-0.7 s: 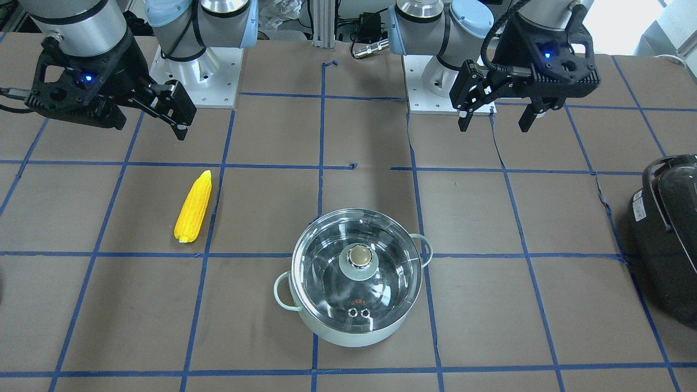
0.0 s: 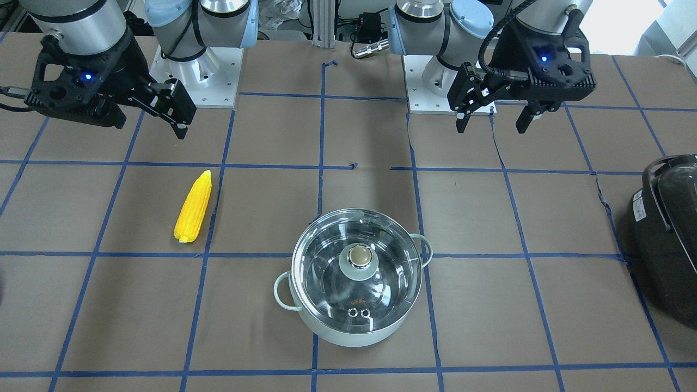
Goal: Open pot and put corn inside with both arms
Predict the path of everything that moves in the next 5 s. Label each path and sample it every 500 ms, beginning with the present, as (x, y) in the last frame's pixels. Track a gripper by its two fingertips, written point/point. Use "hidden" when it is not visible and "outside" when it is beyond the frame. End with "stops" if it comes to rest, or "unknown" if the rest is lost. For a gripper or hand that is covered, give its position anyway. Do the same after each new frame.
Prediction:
glass pot lid: (357, 268) (357, 268) (357, 268) (357, 268) (357, 268) (357, 268) (357, 268) (357, 268) (357, 268) (382, 263) (422, 256)
robot's left gripper: (516, 130)/(461, 130) (515, 132)/(460, 132) (515, 133)/(460, 133) (515, 133)/(461, 133) (515, 136)/(461, 137) (483, 186)/(428, 189) (412, 254)/(361, 259) (384, 258)/(337, 262) (381, 258)/(339, 261) (376, 256)/(343, 259) (379, 245)/(352, 247)
robot's right gripper: (182, 134)/(125, 124) (182, 135)/(126, 125) (182, 135)/(126, 125) (183, 135)/(127, 125) (183, 136)/(127, 126) (182, 139)/(126, 128) (195, 158)/(147, 143) (212, 186)/(170, 170) (220, 206)/(182, 197) (202, 207)/(164, 201) (205, 206)/(169, 201)

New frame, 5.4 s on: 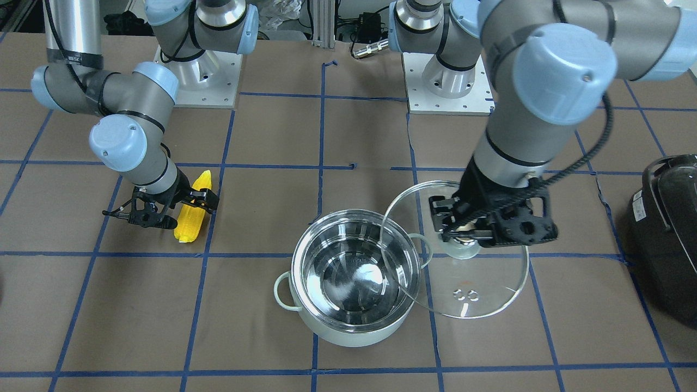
yellow corn cob: (194, 207) (193, 214) (192, 221) (243, 237) (310, 256) (347, 270) (357, 279) stops
glass pot lid: (455, 249) (501, 260) (547, 271) (550, 272) (541, 271) stops
robot's left gripper: (469, 234)/(441, 236) (568, 249)/(545, 253) (573, 264)/(553, 267) (553, 262)/(533, 265) (550, 262)/(529, 264) (555, 261)/(535, 263) (552, 259)/(533, 261) (562, 256)/(533, 260) (572, 253)/(539, 257) (553, 212)/(506, 215) (525, 157)/(471, 159)
robot's right gripper: (211, 209)/(175, 204) (198, 216)/(180, 213) (207, 228)/(186, 224) (299, 247)/(279, 244) (345, 261)/(327, 259) (357, 268)/(339, 266) (383, 262)/(335, 260) (341, 249)/(288, 249) (224, 218)/(166, 217) (198, 160)/(143, 157) (176, 143)/(121, 139)

